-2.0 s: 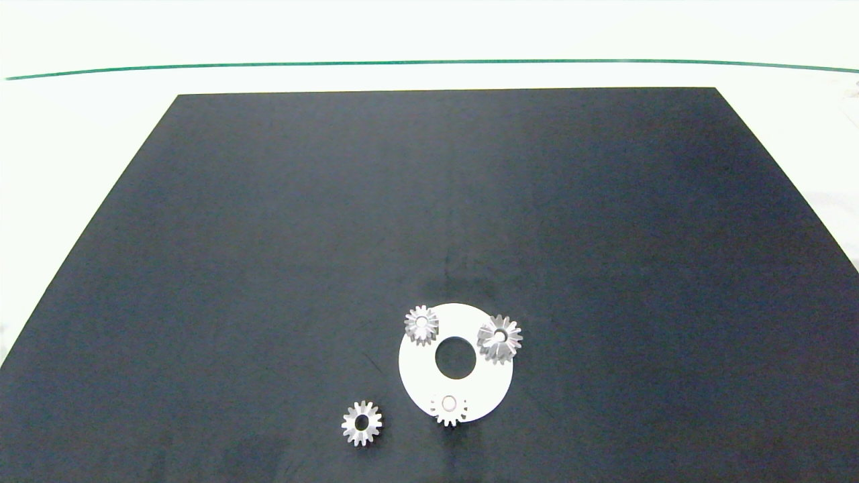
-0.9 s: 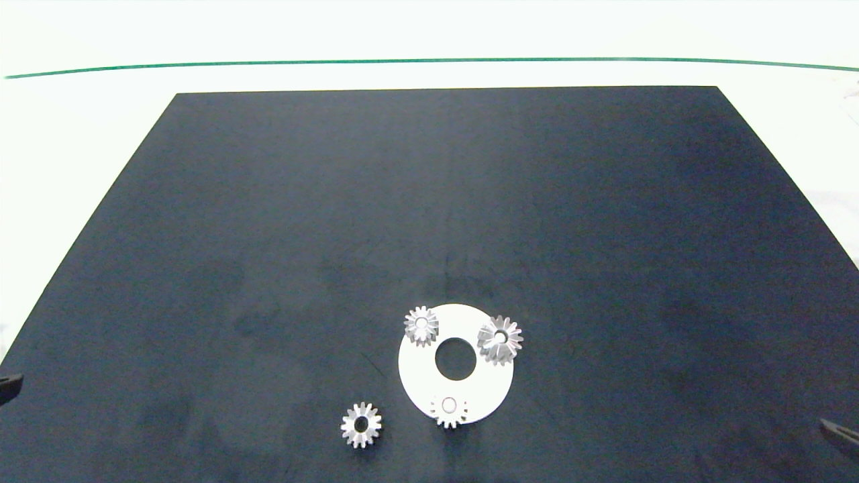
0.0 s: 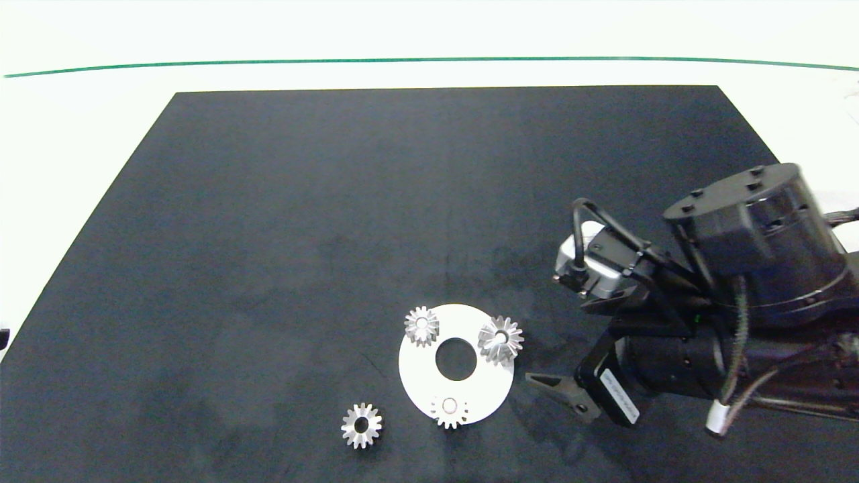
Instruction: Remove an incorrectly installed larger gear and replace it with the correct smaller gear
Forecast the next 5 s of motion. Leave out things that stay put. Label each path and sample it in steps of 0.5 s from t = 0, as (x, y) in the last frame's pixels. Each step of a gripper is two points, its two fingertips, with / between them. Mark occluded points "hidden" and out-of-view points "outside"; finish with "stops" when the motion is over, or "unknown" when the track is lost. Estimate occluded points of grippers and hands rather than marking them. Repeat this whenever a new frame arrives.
robot's right gripper: (534, 371)/(588, 305) (477, 365)/(529, 303) (469, 364)/(515, 309) (472, 359)/(510, 314) (480, 358)/(510, 321) (486, 351)/(509, 324) (490, 349)/(506, 331) (497, 347)/(513, 327) (539, 338)/(555, 317) (538, 354)/(591, 288) (530, 341)/(580, 271)

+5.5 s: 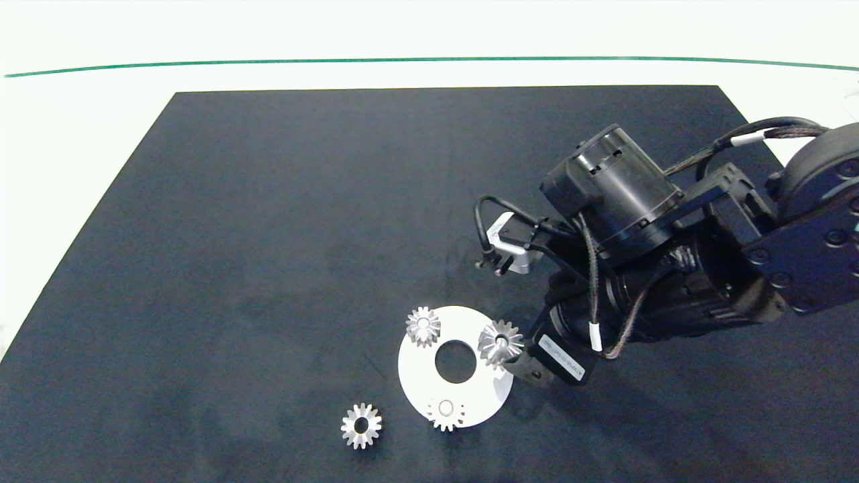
larger silver gear: (501, 343) (501, 343) (501, 343) (501, 343) (501, 343) (501, 343) (501, 342) (502, 338) (520, 339) (547, 342) (574, 345)
robot's right gripper: (509, 359)/(553, 289) (486, 370)/(527, 303) (480, 366)/(514, 311) (483, 364)/(510, 319) (485, 357)/(506, 323) (487, 352)/(501, 328) (487, 353)/(502, 330) (489, 347)/(503, 324) (490, 336)/(505, 312) (527, 329)/(543, 306) (569, 351)/(585, 329)

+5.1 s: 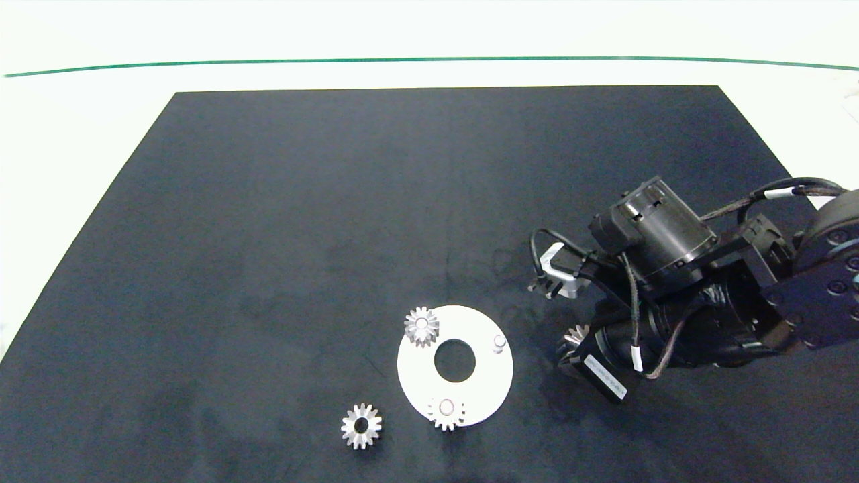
larger silver gear: (581, 346) (585, 361) stops
robot's left gripper: outside outside outside outside/(51, 379) (167, 333)/(245, 394) (321, 396)/(393, 482) (356, 399)/(419, 473) (324, 387)/(383, 452) (332, 400)/(383, 458) (347, 409)/(388, 456) (362, 414)/(393, 451)
robot's right gripper: (571, 357)/(586, 336) (561, 391)/(605, 331) (595, 376)/(644, 315) (773, 377)/(847, 309) outside outside outside outside stops

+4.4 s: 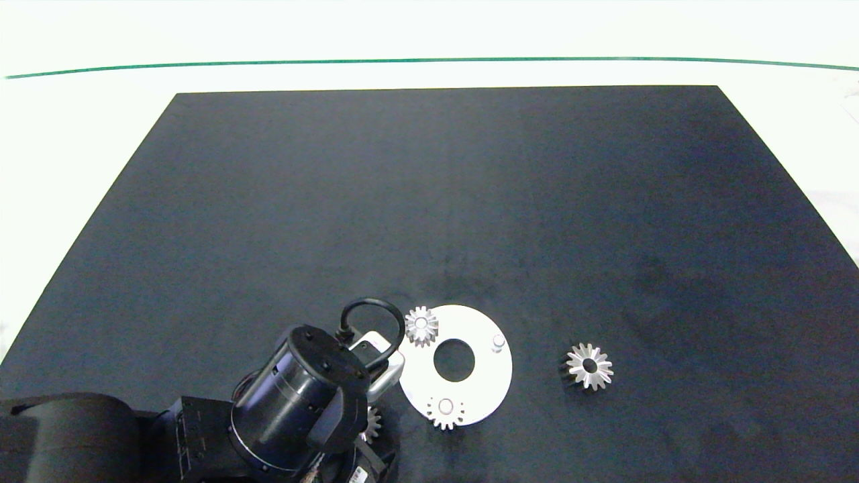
robot's left gripper: (346, 407)/(389, 456) (361, 411)/(395, 449) (364, 420)/(388, 448) (367, 431)/(382, 448) (367, 417)/(376, 430) (353, 408)/(362, 421) (326, 378)/(386, 458) (317, 396)/(377, 474) (335, 396)/(396, 467) (343, 411)/(392, 469) (350, 410)/(391, 457)

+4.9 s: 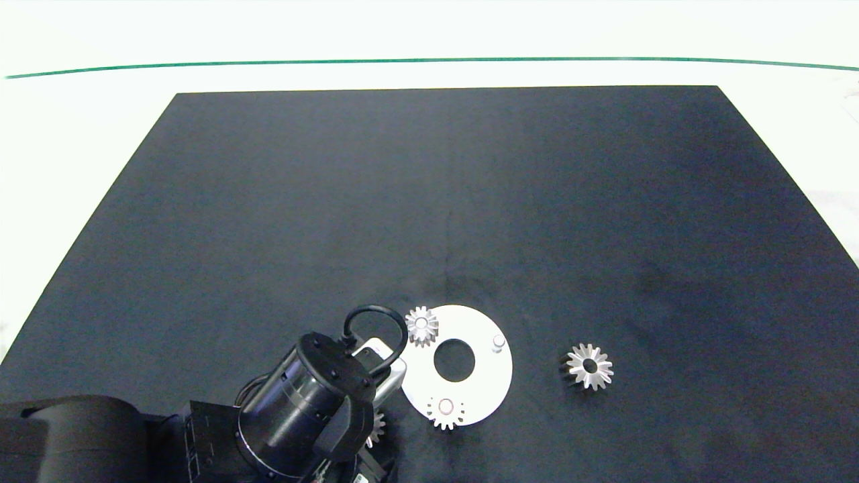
smaller silver gear: (365, 425) (365, 425) (366, 426) (369, 426) (367, 418) (378, 372) hidden hidden hidden hidden hidden
robot's left gripper: (347, 411)/(390, 461) (354, 414)/(389, 453) (363, 417)/(387, 445) (366, 423)/(384, 443) (362, 413)/(380, 432) (364, 379)/(383, 399) (441, 325)/(463, 346) (509, 337)/(531, 359) (523, 330)/(544, 351) (505, 321)/(523, 341) (496, 333)/(513, 353)

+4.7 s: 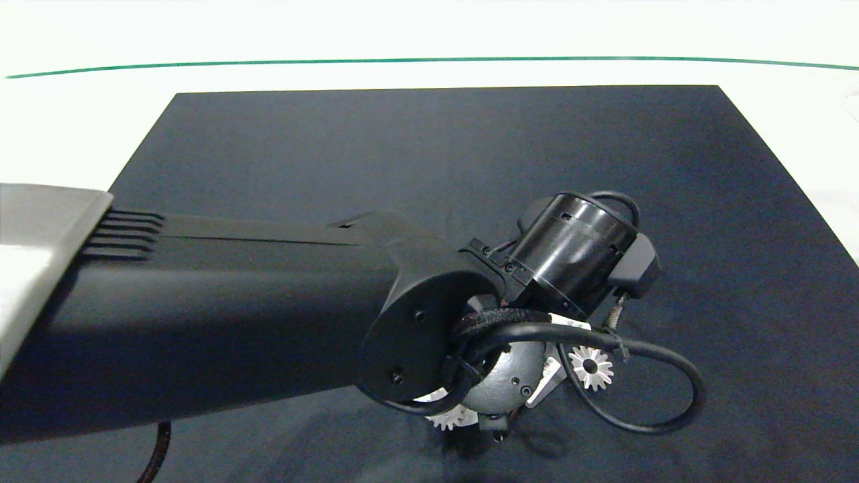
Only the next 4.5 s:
robot's left gripper: (504, 325)/(522, 345) (493, 331)/(511, 350) (491, 325)/(508, 344) (492, 329)/(509, 348) (495, 328)/(512, 348) (494, 325)/(511, 346) (497, 325)/(512, 345) (478, 305)/(533, 375) (478, 305)/(533, 375) (414, 262)/(481, 327)

